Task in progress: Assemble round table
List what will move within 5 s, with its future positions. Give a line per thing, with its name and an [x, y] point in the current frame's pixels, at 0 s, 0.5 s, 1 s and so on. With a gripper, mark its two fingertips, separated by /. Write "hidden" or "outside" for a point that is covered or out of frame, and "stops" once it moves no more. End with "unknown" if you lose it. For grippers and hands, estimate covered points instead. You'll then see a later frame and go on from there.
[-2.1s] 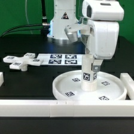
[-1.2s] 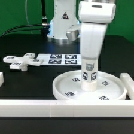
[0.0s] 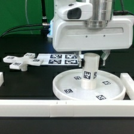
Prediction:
gripper: [84, 66]/[99, 65] [83, 66]/[99, 66] [83, 65]/[97, 67] [85, 64]/[95, 68] [85, 64]/[97, 69] [85, 64]/[106, 67] [78, 66]/[103, 66] [78, 67]/[103, 64] [85, 69]/[101, 63] [88, 70]/[96, 62] [95, 71]/[92, 63]

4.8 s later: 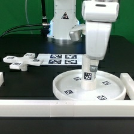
gripper: [93, 70]/[94, 62] [95, 71]/[89, 63] [93, 69]/[87, 64] [91, 69]/[88, 64] [87, 69]/[91, 64] [83, 67]/[95, 64] [83, 64]/[98, 64] [79, 58]/[103, 58] [63, 43]/[86, 43] [64, 44]/[86, 43] [31, 43]/[53, 42]

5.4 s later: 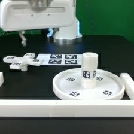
white cross-shaped table base: [23, 62] [23, 62] [23, 62] [23, 62] [23, 62] [23, 62] [23, 61] [23, 61] [44, 49] [61, 41] [80, 36]
gripper: [27, 45]/[49, 43] [11, 51]/[31, 48] [10, 54]/[30, 51] [11, 58]/[30, 55] [12, 61]/[31, 57] [13, 62]/[32, 58] [14, 63]/[32, 59] [17, 63]/[29, 60] [32, 54]/[45, 51] [54, 42]/[68, 40] [68, 37]/[82, 35]

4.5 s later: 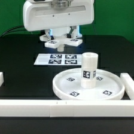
white cross-shaped table base: [61, 41] [80, 36] [85, 37] [90, 39] [92, 41] [92, 44] [91, 44] [91, 45] [91, 47] [90, 49] [90, 51]
gripper: [54, 42]/[68, 40] [68, 37]/[82, 35] [76, 37]/[90, 35] [86, 40]/[99, 37] [86, 42]/[98, 38] [85, 46]/[97, 43] [85, 46]/[98, 43] [84, 46]/[96, 43] [84, 51]/[96, 48] [83, 53]/[96, 49] [83, 53]/[96, 49]

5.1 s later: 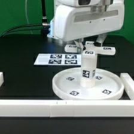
gripper: [83, 53]/[96, 49] [81, 52]/[95, 50] [81, 52]/[98, 52] [83, 51]/[99, 53] [85, 51]/[97, 54] [89, 51]/[93, 55] [90, 46]/[96, 52] [91, 41]/[99, 46] [87, 44]/[108, 46] [83, 45]/[109, 44] [83, 47]/[108, 44]

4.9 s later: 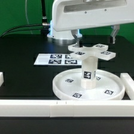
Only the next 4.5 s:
gripper: [83, 47]/[109, 44] [83, 48]/[103, 43] [86, 49]/[97, 43] [90, 49]/[90, 43] [92, 51]/[88, 45] [92, 54]/[89, 48] [91, 56]/[88, 50] [89, 55]/[88, 51] [85, 55]/[95, 51] [83, 54]/[97, 52]

